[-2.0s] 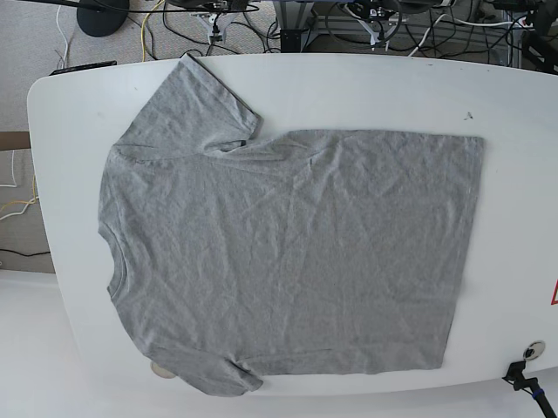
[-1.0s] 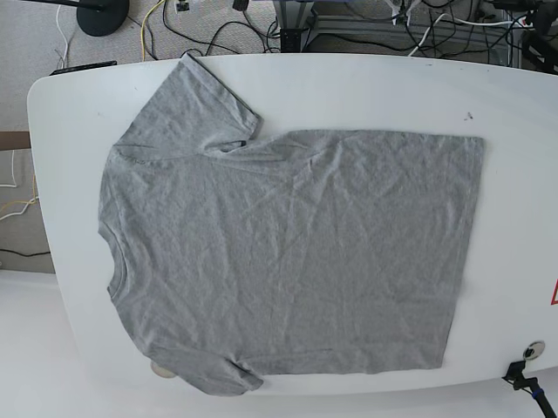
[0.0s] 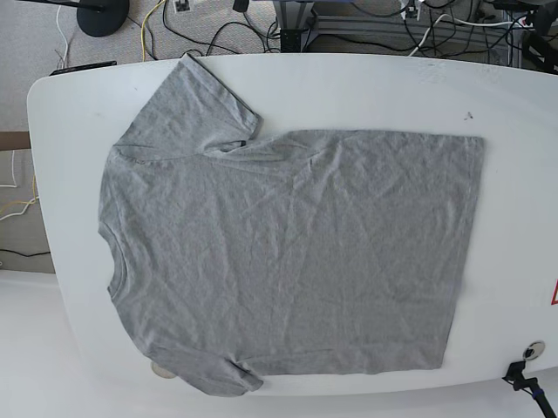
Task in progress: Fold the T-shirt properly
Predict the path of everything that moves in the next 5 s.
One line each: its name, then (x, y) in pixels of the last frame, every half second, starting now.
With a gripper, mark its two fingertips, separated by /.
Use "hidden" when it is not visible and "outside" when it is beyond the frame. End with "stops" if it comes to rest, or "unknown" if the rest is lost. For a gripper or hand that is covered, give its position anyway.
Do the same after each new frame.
robot's left gripper: (402, 2)/(399, 2) outside (432, 4)/(417, 2) (434, 4)/(417, 1) (445, 3)/outside (476, 51)/(452, 49) (502, 104)/(474, 104) (505, 128)/(475, 131) (515, 147)/(487, 153) (517, 148)/(489, 153) (520, 149)/(492, 154)
robot's right gripper: outside outside outside outside outside/(165, 1) (174, 20)/(147, 23) (176, 67)/(148, 70) (178, 98)/(157, 93) (167, 97)/(153, 86) (177, 82)/(165, 70) (200, 88)/(187, 77)

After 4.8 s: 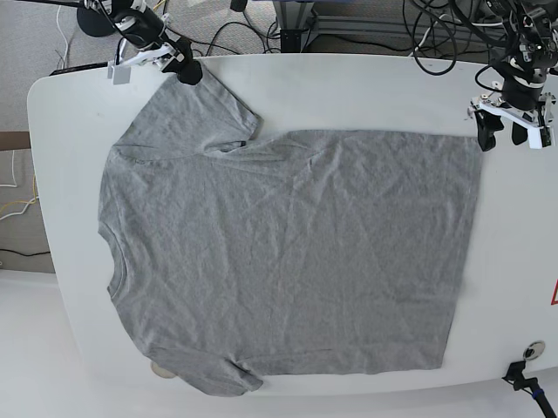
grey T-shirt: (277, 241) (277, 241) (277, 241) (277, 241) (277, 241) (279, 241) (283, 226) (288, 208) (288, 198) (290, 209) (292, 220)
robot's left gripper: (517, 148)/(489, 153) (519, 151)/(492, 156) (510, 153)/(482, 158) (492, 144)/(464, 148) (481, 157)/(454, 161) (470, 154)/(470, 154) (478, 138)/(477, 138) (464, 91)/(463, 91) (474, 88)/(473, 88) (479, 156)/(478, 156) (465, 195)/(464, 195)
robot's right gripper: (196, 85)/(184, 74) (195, 84)/(192, 81) (193, 85)/(193, 85) (194, 85)/(194, 85) (195, 84)/(194, 84) (194, 86)/(194, 85) (194, 86)/(193, 85) (181, 46)/(181, 46) (185, 34)/(184, 34) (186, 119)/(186, 118) (167, 191)/(166, 191)

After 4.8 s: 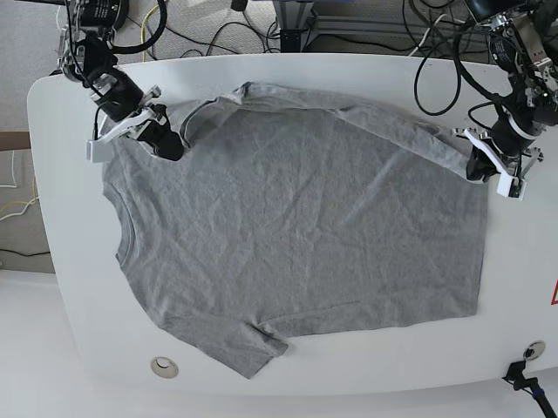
grey T-shirt: (291, 215) (292, 228) (293, 235) (293, 239) (293, 242) (293, 245) (293, 245) (293, 245) (294, 245) (294, 245) (303, 243)
robot's left gripper: (473, 183)/(472, 183) (467, 217)/(466, 217) (470, 212)/(469, 212) (479, 224)/(478, 224) (476, 238)/(475, 238) (513, 262)/(471, 260) (514, 223)/(467, 207) (504, 198)/(458, 180) (505, 196)/(459, 178) (506, 195)/(463, 185) (483, 185)/(479, 184)
robot's right gripper: (177, 162)/(176, 162) (170, 217)/(170, 217) (171, 228)/(170, 227) (170, 258)/(170, 258) (171, 263)/(170, 263) (181, 273)/(156, 255) (156, 191)/(115, 195) (137, 178)/(99, 183) (138, 173)/(124, 175) (140, 173)/(139, 173) (142, 172)/(140, 172)

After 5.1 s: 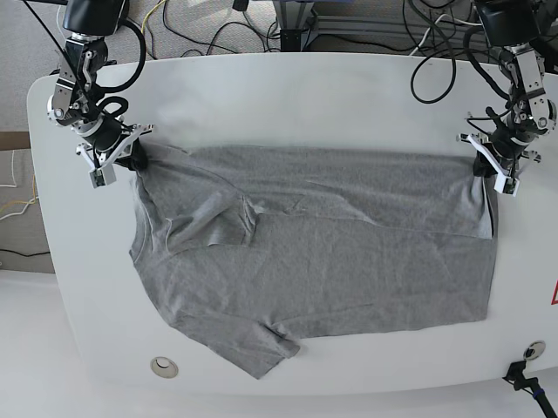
grey T-shirt: (304, 243) (295, 179) (291, 164) stops
robot's left gripper: (483, 179)/(479, 178) (472, 109)/(468, 107) (466, 86)/(462, 84) (496, 114)/(462, 97) (534, 206)/(499, 193) (518, 246)/(487, 240) (498, 247)/(470, 246) (496, 251)/(468, 252) (506, 249)/(478, 251) (501, 243)/(473, 246) (472, 247)/(470, 247)
robot's right gripper: (143, 167)/(141, 168) (126, 99)/(124, 100) (122, 84)/(120, 85) (121, 97)/(103, 102) (120, 182)/(102, 188) (146, 247)/(129, 251) (153, 269)/(138, 269) (158, 262)/(143, 261) (158, 261)/(157, 261) (157, 257)/(156, 257) (158, 256)/(156, 256)

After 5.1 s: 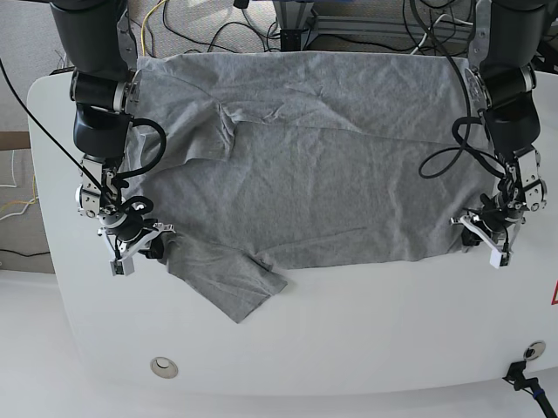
grey T-shirt: (292, 164) (294, 160) (294, 145) (294, 132) (293, 126) (292, 120) (292, 120) (292, 118) (290, 114) stops
robot's left gripper: (470, 248)/(469, 248) (484, 263)/(483, 263) (498, 236)/(497, 236) (493, 203)/(491, 203) (509, 200)/(486, 192) (533, 206)/(502, 196) (523, 204)/(492, 194) (523, 204)/(492, 194) (517, 204)/(486, 194) (516, 204)/(486, 193) (510, 201)/(480, 192)
robot's right gripper: (157, 256)/(156, 256) (149, 264)/(148, 264) (137, 236)/(136, 236) (122, 198)/(120, 199) (140, 157)/(131, 162) (155, 216)/(126, 225) (199, 214)/(173, 218) (230, 205)/(225, 207) (211, 184)/(211, 184) (199, 149)/(198, 150) (211, 100)/(211, 101)

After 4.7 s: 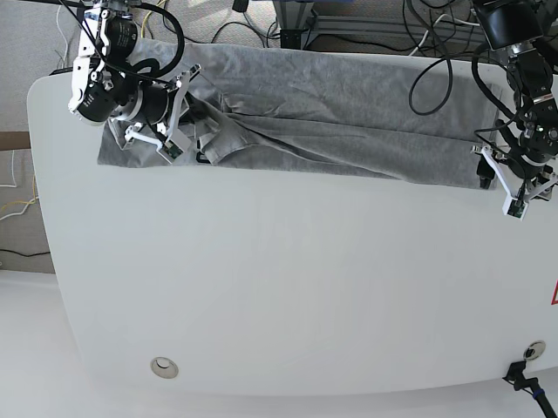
grey T-shirt: (289, 111) (289, 111) (289, 111) (289, 111) (289, 111) (289, 111) (289, 111) (288, 139) (288, 162) stops
robot's left gripper: (516, 203)/(486, 192) (507, 201)/(476, 191) (506, 201)/(476, 191) (507, 201)/(476, 191) (507, 201)/(476, 191) (499, 212)/(467, 200) (455, 161)/(455, 161) (452, 162)/(452, 162) (452, 198)/(452, 198) (456, 213)/(456, 213) (454, 207)/(454, 207)
robot's right gripper: (206, 118)/(205, 119) (227, 69)/(227, 69) (224, 65)/(202, 100) (234, 99)/(210, 124) (275, 42)/(257, 70) (233, 117)/(213, 145) (185, 113)/(185, 113) (198, 141)/(198, 141) (186, 175)/(186, 175) (198, 185)/(179, 199) (170, 93)/(149, 97)

